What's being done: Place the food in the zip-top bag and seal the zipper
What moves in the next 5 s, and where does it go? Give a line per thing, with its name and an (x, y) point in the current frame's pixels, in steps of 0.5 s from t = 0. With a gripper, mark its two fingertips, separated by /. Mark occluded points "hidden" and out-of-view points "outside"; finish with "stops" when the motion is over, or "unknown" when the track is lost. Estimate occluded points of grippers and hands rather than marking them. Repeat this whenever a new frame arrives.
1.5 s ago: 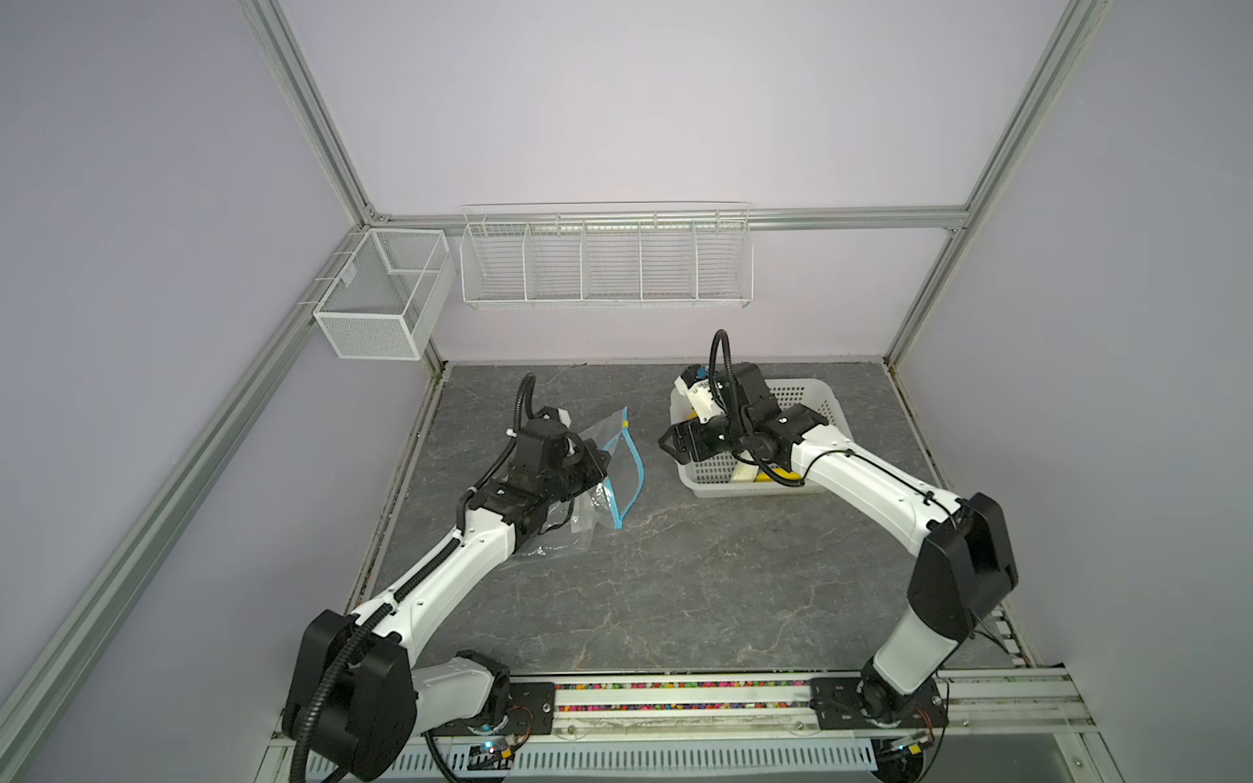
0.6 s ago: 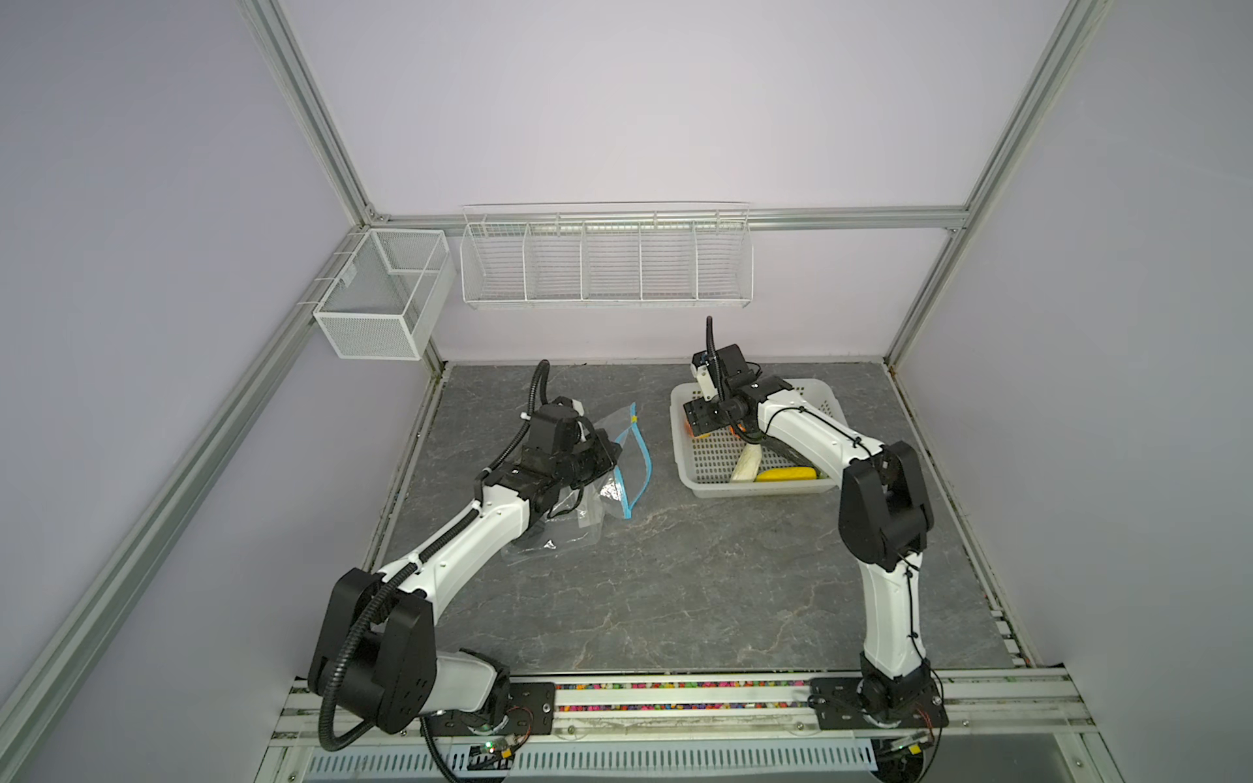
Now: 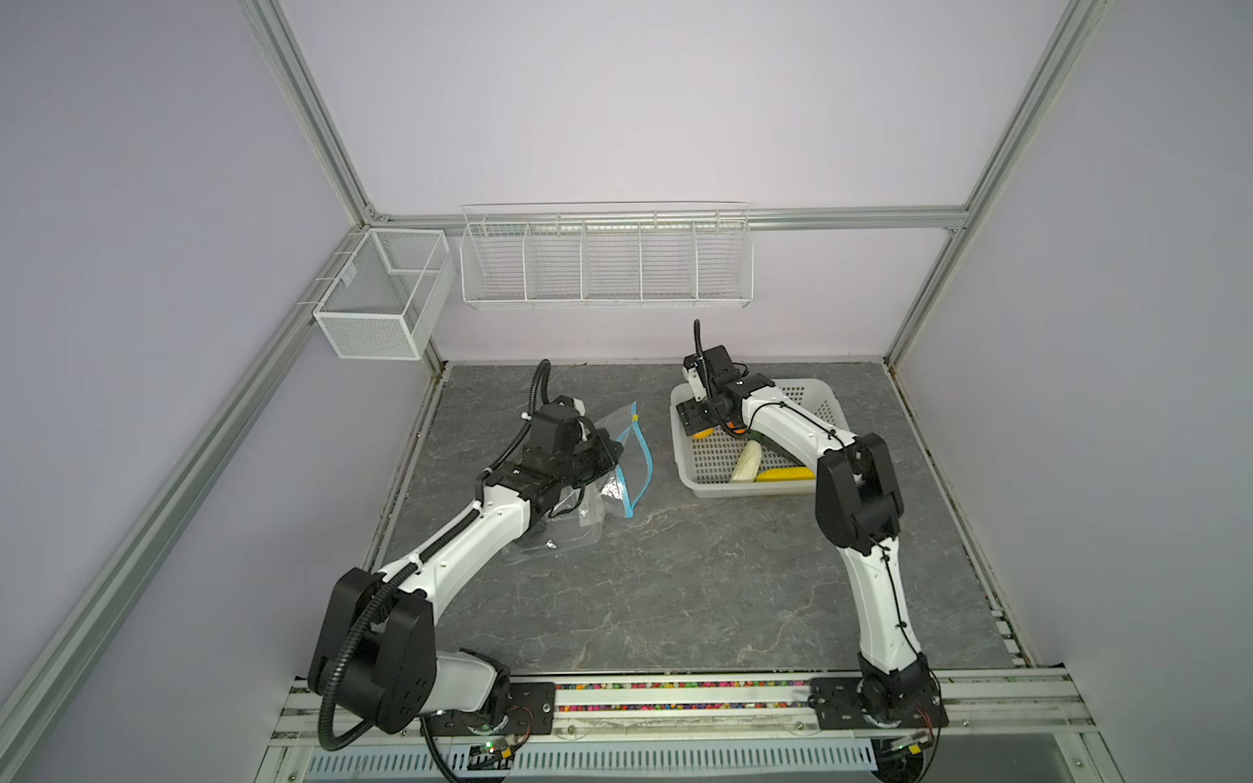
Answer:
yellow-orange peach: (701, 427) (701, 427) (701, 427) (701, 427) (704, 432) (710, 428) (707, 421) (667, 452) (644, 458) (640, 467) (640, 472)
right gripper: (681, 413)/(691, 437) (681, 414)/(691, 437) (681, 414)/(691, 437) (681, 415)/(691, 437) (686, 418)/(696, 441) (692, 416)/(702, 439) (693, 411)/(703, 437) (657, 444)/(670, 469) (634, 454)/(652, 476) (630, 462)/(648, 483) (630, 466)/(648, 488)

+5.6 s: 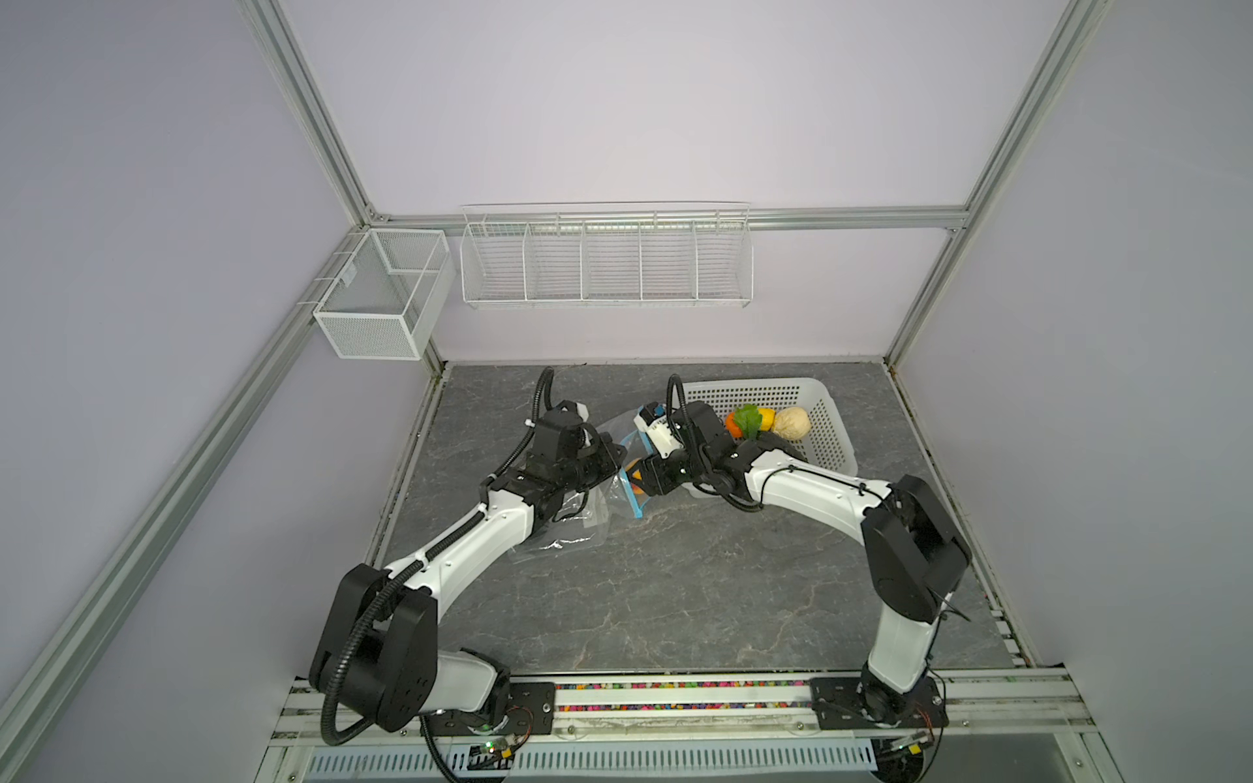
yellow-orange peach: (640, 474) (639, 475) (635, 478) (618, 490) (605, 500) stops
right gripper: (630, 468)/(646, 491) (629, 471)/(645, 494) (626, 471)/(643, 498) (627, 470)/(644, 500) (639, 468)/(655, 496) (654, 463)/(669, 489) (666, 458)/(679, 485) (683, 446)/(694, 474) (709, 425)/(715, 454) (741, 413)/(745, 441) (777, 409)/(779, 435)

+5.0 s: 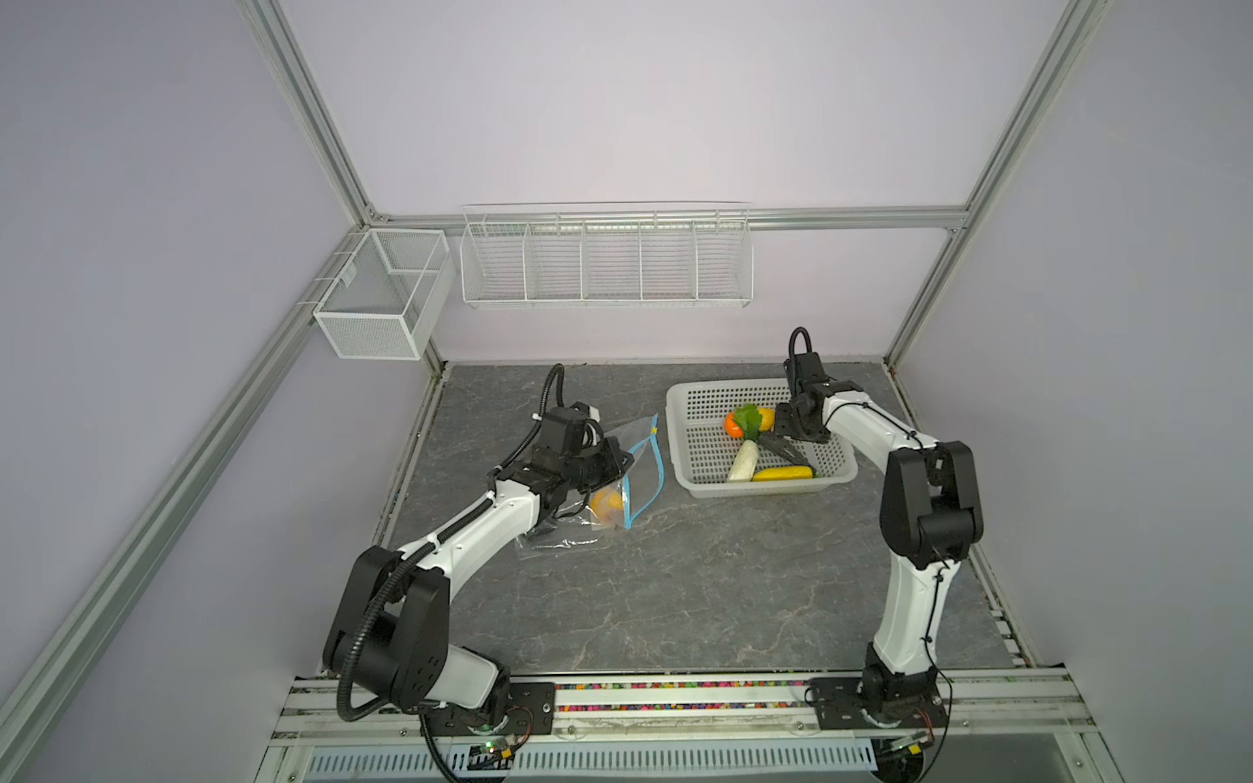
round beige vegetable: (791, 423) (789, 423) (785, 422) (782, 421) (781, 421) (783, 420) (789, 415) (782, 412) (730, 421) (674, 442) (649, 456)
right gripper: (779, 409)/(781, 435) (775, 403)/(776, 429) (770, 402)/(770, 428) (768, 401)/(768, 427) (766, 401)/(766, 427) (769, 400)/(769, 426) (775, 396)/(775, 422) (768, 397)/(769, 425) (711, 423)/(720, 450) (656, 451)/(672, 474) (634, 464)/(651, 487)

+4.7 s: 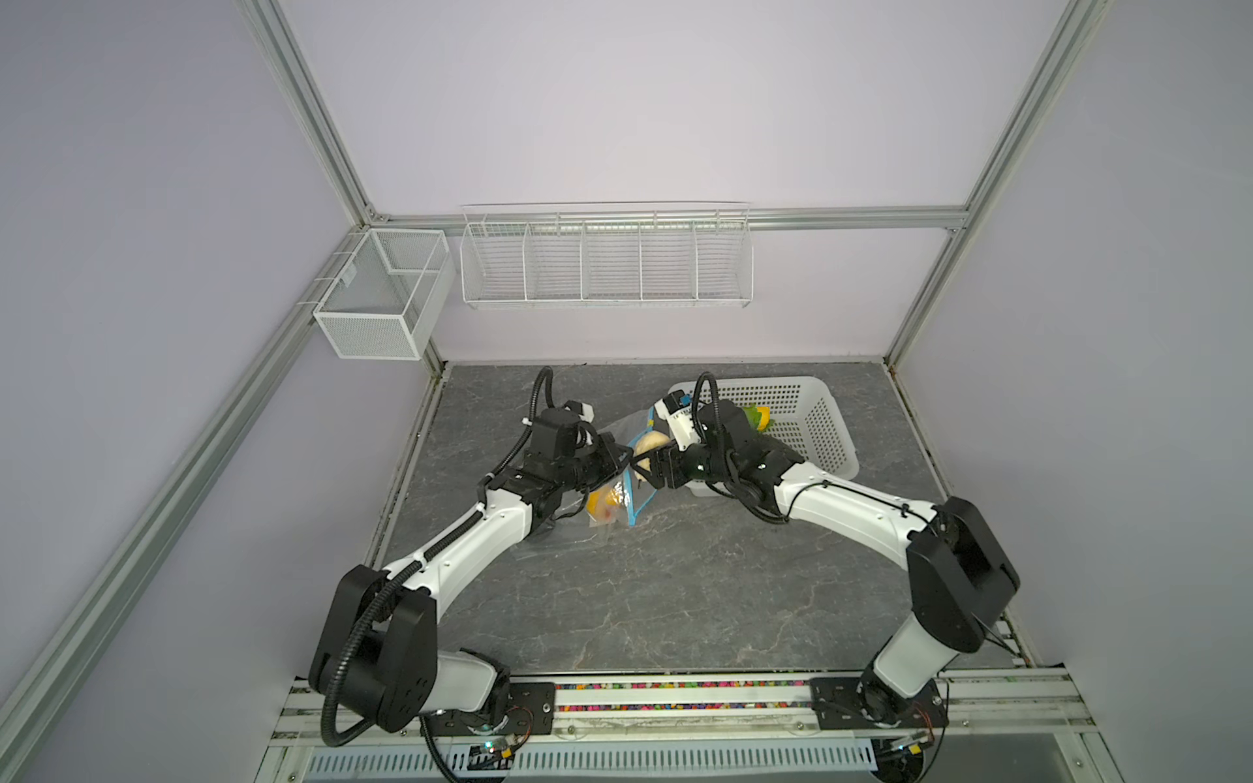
yellow-orange peach: (603, 501) (590, 504) (578, 506) stops
round beige vegetable: (652, 450) (647, 460) (642, 470) (612, 495) stops
right gripper: (634, 462)/(652, 484) (633, 465)/(650, 489) (633, 469)/(649, 494) (631, 470)/(648, 500) (635, 470)/(654, 498) (682, 445)/(695, 472) (719, 432)/(724, 458) (736, 431)/(740, 452) (734, 441)/(758, 450) stops

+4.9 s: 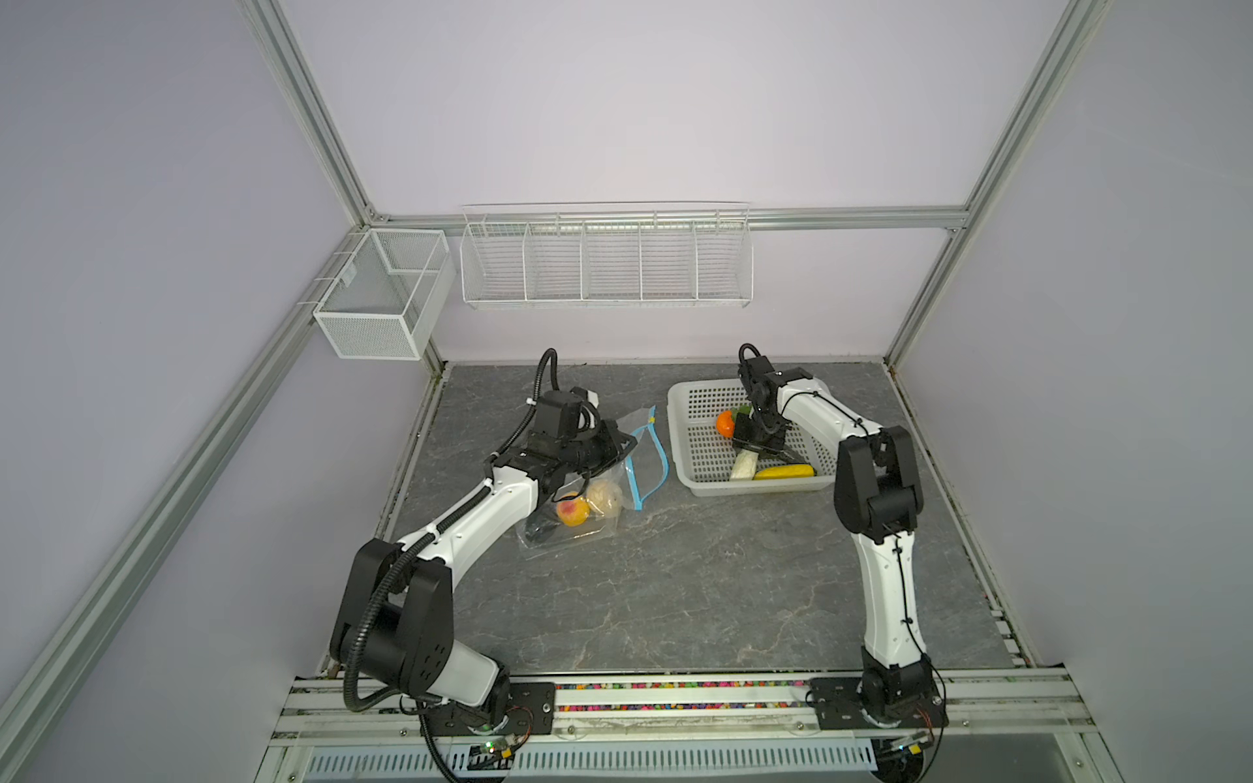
clear zip-top bag with blue zipper: (597, 480) (597, 480) (597, 480) (596, 478) (595, 475) (594, 468) (590, 461) (591, 454) (587, 454) stops
yellow-orange peach: (572, 511) (572, 511) (572, 511) (572, 510) (573, 507) (576, 503) (578, 498) (581, 493) (577, 490) stops
round beige vegetable: (603, 497) (603, 497) (603, 497) (603, 496) (602, 493) (600, 488) (595, 483) (593, 480) (590, 483) (580, 501) (573, 516)
white radish with green leaves: (746, 446) (745, 446) (747, 442) (755, 424) (739, 405) (688, 391) (643, 368) (619, 359) (594, 374) (584, 383) (581, 394)
left gripper: (636, 438)/(636, 444) (636, 438)/(636, 444) (636, 438)/(636, 444) (635, 436)/(635, 442) (630, 430)/(630, 436) (618, 418)/(618, 424) (598, 409)/(598, 415) (582, 402)/(582, 408) (573, 403)/(573, 409) stops
right gripper: (732, 442)/(758, 450) (735, 441)/(755, 448) (739, 437)/(756, 442) (747, 419)/(763, 427) (732, 402)/(746, 415) (682, 389)/(691, 411) (635, 369)/(645, 397) (611, 363)/(621, 393) (587, 378)/(596, 408) (575, 386)/(586, 416) (571, 396)/(584, 425)

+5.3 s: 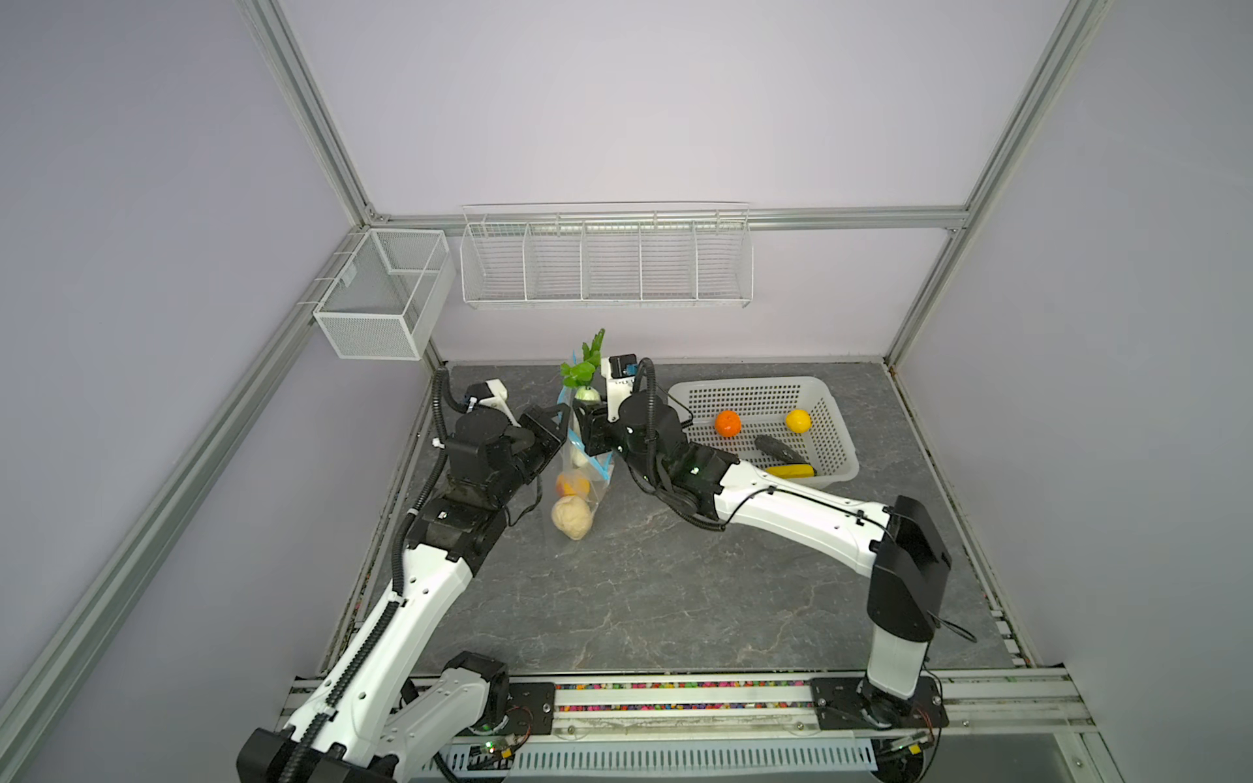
clear zip-top bag with blue zipper: (580, 456) (578, 456) (578, 458) (580, 458) (580, 458) (598, 451) (605, 451) (596, 461) stops
yellow-orange peach: (574, 484) (568, 484) (560, 483) (560, 482) (560, 482) (598, 472) (613, 468) (594, 475) (576, 482) stops
round beige vegetable: (572, 517) (568, 517) (565, 519) (566, 519) (566, 519) (594, 513) (603, 513) (583, 524) (564, 534) stops
white radish with green leaves: (583, 403) (576, 466) (574, 483) (576, 487) (576, 487) (598, 483) (606, 483) (595, 492) stops
left gripper: (568, 407)/(568, 413) (566, 409)/(566, 415) (568, 408)/(568, 414) (572, 405)/(572, 411) (574, 405)/(574, 411) (580, 400)/(580, 406) (582, 400)/(582, 406) (578, 407)/(578, 412) (574, 413)/(574, 419) (591, 415)/(591, 421) (597, 413)/(597, 419)
right gripper: (574, 405)/(587, 435) (570, 415)/(591, 458) (590, 409)/(603, 448) (621, 395)/(623, 427) (615, 411)/(617, 444) (615, 409)/(617, 441) (619, 411)/(620, 442) (628, 420)/(629, 452) (638, 429)/(638, 462) (630, 429)/(640, 452) (656, 415)/(671, 448)

